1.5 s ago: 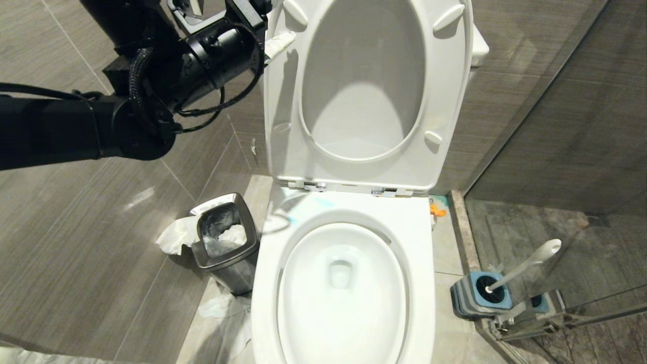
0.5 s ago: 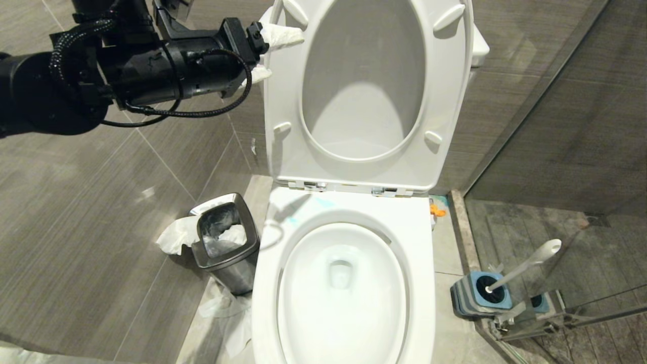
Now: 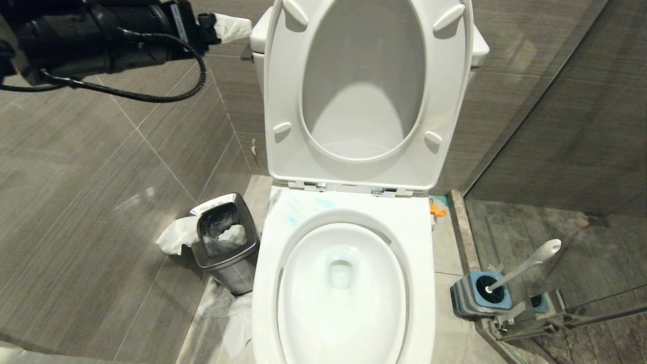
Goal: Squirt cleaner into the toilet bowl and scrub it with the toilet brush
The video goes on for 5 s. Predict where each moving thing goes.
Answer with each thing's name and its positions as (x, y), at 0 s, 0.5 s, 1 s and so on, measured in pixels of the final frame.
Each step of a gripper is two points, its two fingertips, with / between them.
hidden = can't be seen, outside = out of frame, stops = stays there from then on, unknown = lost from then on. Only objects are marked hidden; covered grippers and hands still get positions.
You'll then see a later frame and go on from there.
robot's left gripper: (200, 33)/(251, 25) outside outside outside outside outside outside outside outside outside outside

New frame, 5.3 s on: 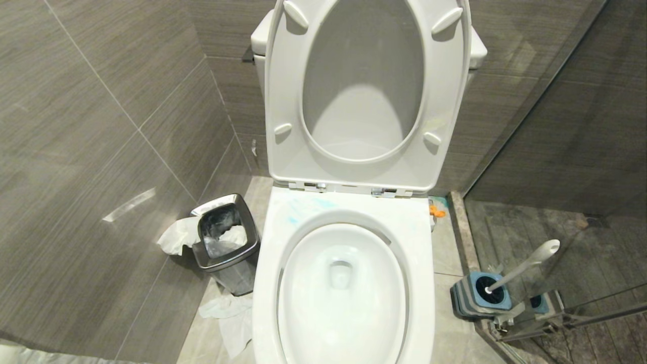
white cleaner bottle with orange cap: (426, 231) (426, 231) (426, 231) (426, 231) (426, 231) (426, 231) (426, 231) (426, 231) (431, 224) (438, 213) (447, 203)

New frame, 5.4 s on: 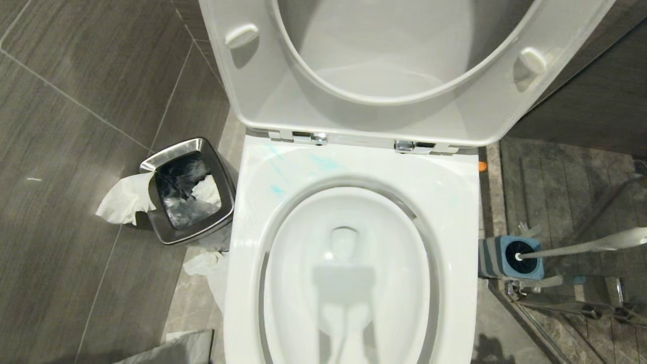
white cleaner bottle with orange cap: (458, 193) (468, 186) stops
robot's right gripper: outside outside outside outside outside outside (586, 303)/(587, 302) (523, 261)/(524, 261) (501, 239)/(502, 239) (492, 232)/(492, 232) (480, 221)/(486, 221)

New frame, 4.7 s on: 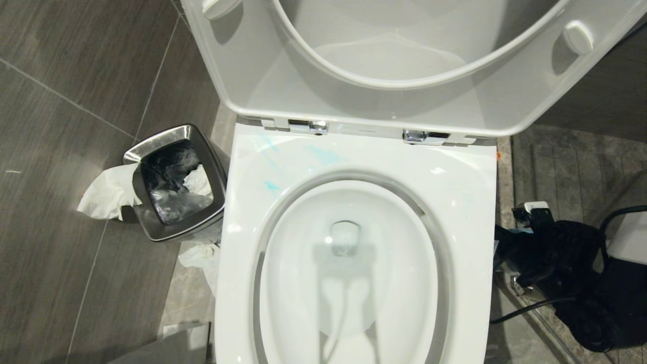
robot's right gripper: (489, 229)/(489, 229) (473, 219)/(488, 219) (461, 215)/(491, 214) (450, 204)/(485, 201) (441, 193)/(476, 188) (437, 179)/(472, 173) (433, 175)/(468, 168) (432, 171)/(467, 163) (431, 165)/(467, 156) (429, 165)/(464, 155) (435, 159)/(459, 153)

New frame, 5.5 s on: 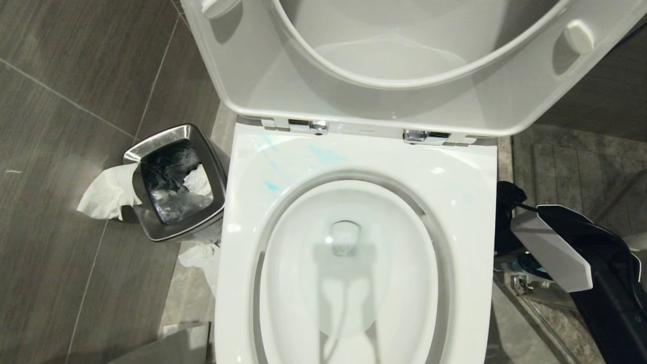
white cleaner bottle with orange cap: (468, 181) (472, 171) (493, 157) (535, 154) (587, 158) (615, 210) (633, 250) (637, 257) (634, 264) (633, 267) (628, 269)
robot's right gripper: (441, 157)/(459, 153) (451, 151)/(471, 148) (473, 143)/(495, 140) (514, 123)/(543, 120) (598, 123)/(636, 123) (637, 182)/outside outside outside outside outside outside

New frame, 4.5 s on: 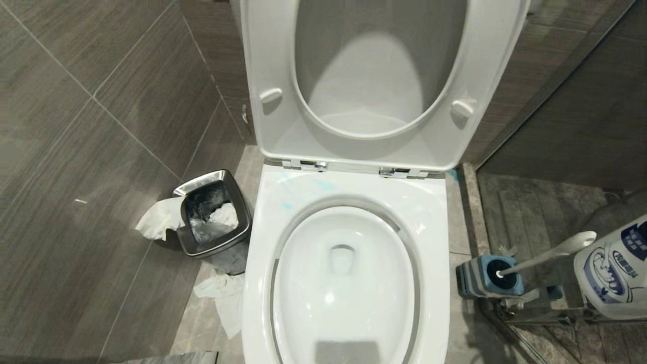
white cleaner bottle with orange cap: (633, 267) (627, 269) (610, 242) (587, 215) (518, 211) (482, 212) (474, 208) (467, 203) (459, 198) (454, 185) (448, 173)
robot's right gripper: outside outside (637, 225)/outside (567, 199)/(604, 190) (488, 199)/(522, 188) (459, 207)/(488, 192) (456, 213)/(477, 189) (447, 205)/(457, 179) (447, 204)/(449, 177) (447, 192)/(441, 167) (437, 180)/(428, 156)

